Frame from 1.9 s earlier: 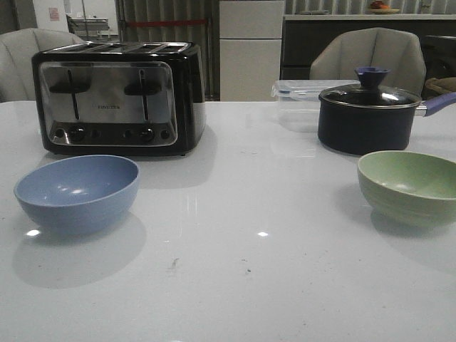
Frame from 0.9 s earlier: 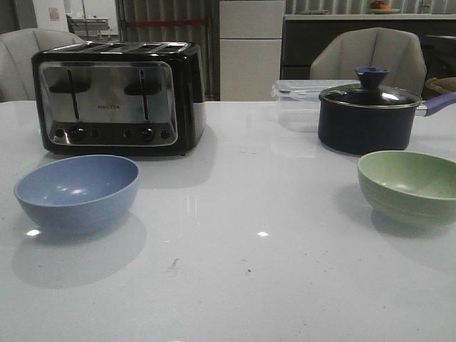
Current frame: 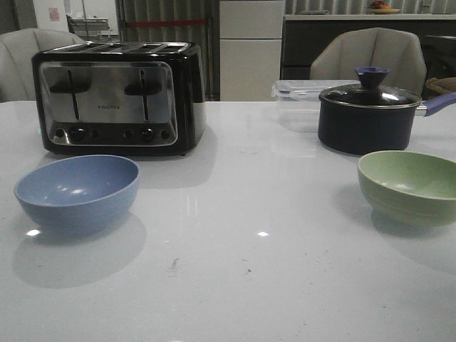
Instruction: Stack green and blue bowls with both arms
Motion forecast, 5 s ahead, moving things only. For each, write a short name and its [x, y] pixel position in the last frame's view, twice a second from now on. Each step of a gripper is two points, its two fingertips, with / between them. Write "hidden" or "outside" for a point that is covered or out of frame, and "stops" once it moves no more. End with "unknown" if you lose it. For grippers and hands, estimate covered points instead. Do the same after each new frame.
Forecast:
green bowl: [413, 189] [413, 189] [413, 189] [413, 189] [413, 189] [413, 189] [413, 189] [393, 172] [308, 189] [257, 219] [256, 227]
robot's right gripper: outside outside outside outside outside outside outside outside [323, 178]/[336, 177] [293, 210]/[306, 207] [279, 174]/[314, 169]

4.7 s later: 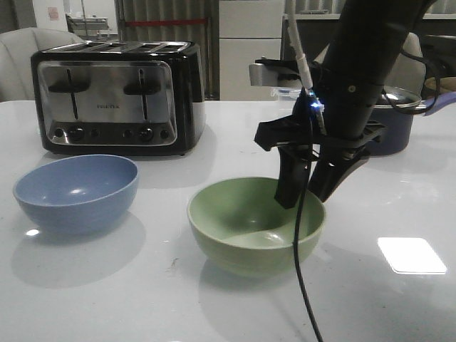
blue bowl: [77, 194] [77, 194] [77, 194] [77, 194] [77, 194] [77, 194] [77, 194] [77, 194] [86, 175] [119, 140] [200, 142]
robot's left gripper: outside outside outside outside outside outside outside/[21, 160] [17, 198]/[59, 204] [38, 198]/[49, 200] [74, 125]/[83, 125] [177, 122]/[187, 123]
robot's right gripper: [284, 210]/[312, 206] [293, 135]/[330, 126] [452, 127]/outside outside stops

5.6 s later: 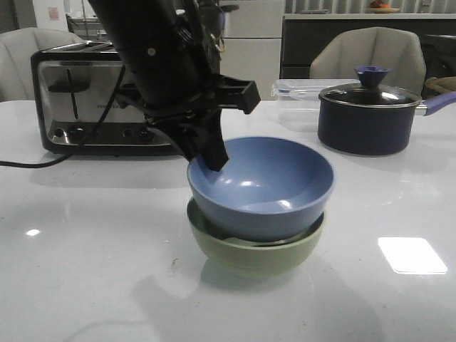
blue bowl: [261, 189] [259, 196] [257, 202] stops
robot's left gripper: [211, 171]/[220, 173] [209, 184]/[218, 187] [200, 181]/[230, 188] [175, 98]/[207, 102] [48, 95]/[78, 105] outside outside outside outside outside outside

